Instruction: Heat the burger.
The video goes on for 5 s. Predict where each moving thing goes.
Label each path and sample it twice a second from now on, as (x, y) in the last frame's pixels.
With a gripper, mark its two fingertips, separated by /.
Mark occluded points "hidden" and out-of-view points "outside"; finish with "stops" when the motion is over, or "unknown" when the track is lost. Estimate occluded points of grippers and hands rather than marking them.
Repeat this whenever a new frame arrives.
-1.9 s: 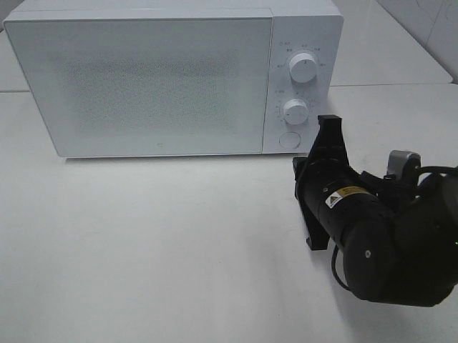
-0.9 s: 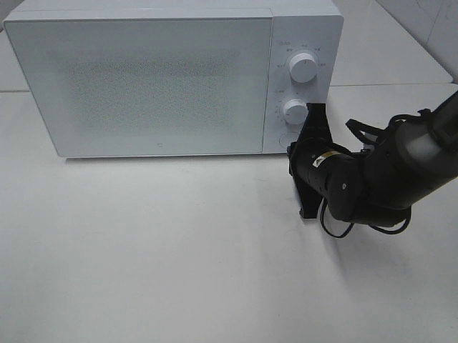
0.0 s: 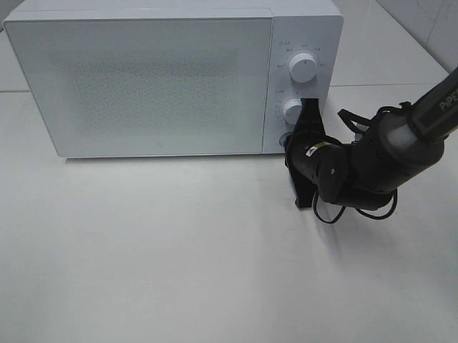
white microwave door: (145, 86) (135, 106) (125, 126) (92, 153) (77, 163) stops
right gripper: (290, 139)/(291, 145) (289, 138)/(290, 144) (288, 137)/(289, 142) (287, 136)/(288, 141) (288, 134)/(289, 141) (286, 145)/(287, 152) (276, 154)/(279, 160) (271, 163)/(280, 172) (270, 171)/(286, 178) (291, 176)/(314, 163) (287, 166)/(313, 150)

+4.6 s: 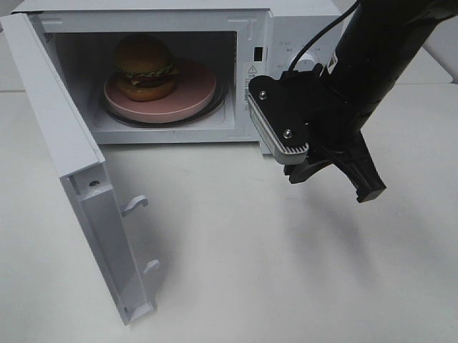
right gripper: (295, 177)/(319, 160) (286, 163)/(311, 147) (262, 175)/(279, 159) (223, 154)/(239, 140) (198, 147)/(212, 130) (184, 138)/(193, 117) (177, 131)/(183, 108) (176, 126)/(179, 108) (176, 118)/(178, 110) (179, 112)/(180, 104) (181, 123)/(183, 115)

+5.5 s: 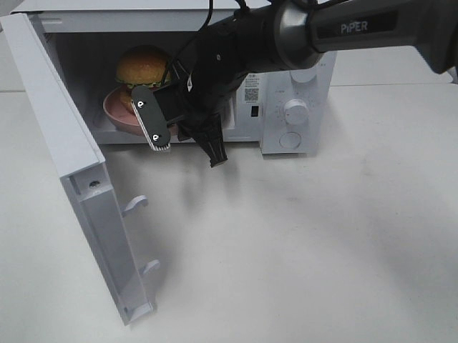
pink plate: (162, 105) (167, 118) (176, 129) (198, 143) (222, 157) (248, 170) (284, 186) (336, 195) (408, 175) (449, 166) hidden
burger: (147, 80) (151, 90) (157, 101) (177, 115) (199, 127) (223, 136) (254, 147) (305, 151) (386, 125) (432, 119) hidden
right gripper: (182, 134)/(185, 126) (195, 147)/(197, 139) (210, 157)/(212, 149) (237, 174)/(237, 165) (265, 189)/(264, 179) (294, 206)/(290, 194) (328, 243)/(318, 229) (382, 257)/(372, 240) (452, 231)/(445, 217) (457, 226)/(457, 212) (457, 237)/(457, 225)

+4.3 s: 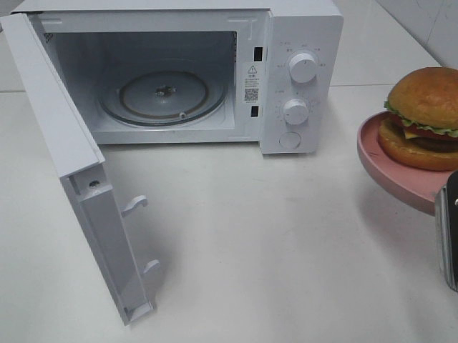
pink plate: (449, 166) hidden hidden hidden (457, 236) (457, 230) (457, 226) stops
right gripper: (457, 221)/(457, 207) (457, 233)/(457, 220) (457, 244)/(457, 233) (457, 239)/(457, 228) (452, 239)/(457, 229) (439, 237)/(455, 226) (425, 222)/(446, 216) (403, 218)/(436, 214) (404, 218)/(446, 216) outside outside

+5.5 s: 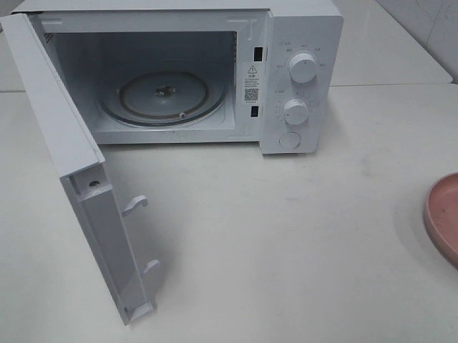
white microwave door: (77, 163) (77, 163) (77, 163) (77, 163) (77, 163) (77, 163) (77, 163) (77, 163) (81, 160) (87, 156) (94, 152)

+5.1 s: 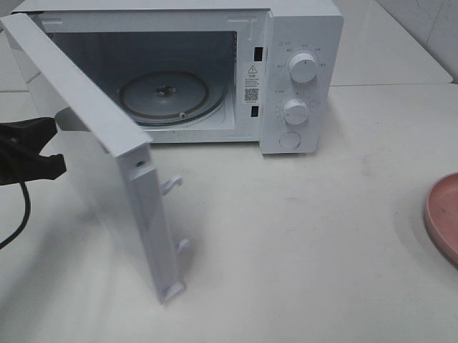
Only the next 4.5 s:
white microwave door: (95, 152) (135, 113) (145, 90) stops
left gripper: (54, 125)/(64, 164) (97, 103)/(115, 138) (135, 89)/(165, 118) (163, 82)/(199, 106) (181, 82)/(219, 102) (189, 104)/(227, 123) outside outside outside outside

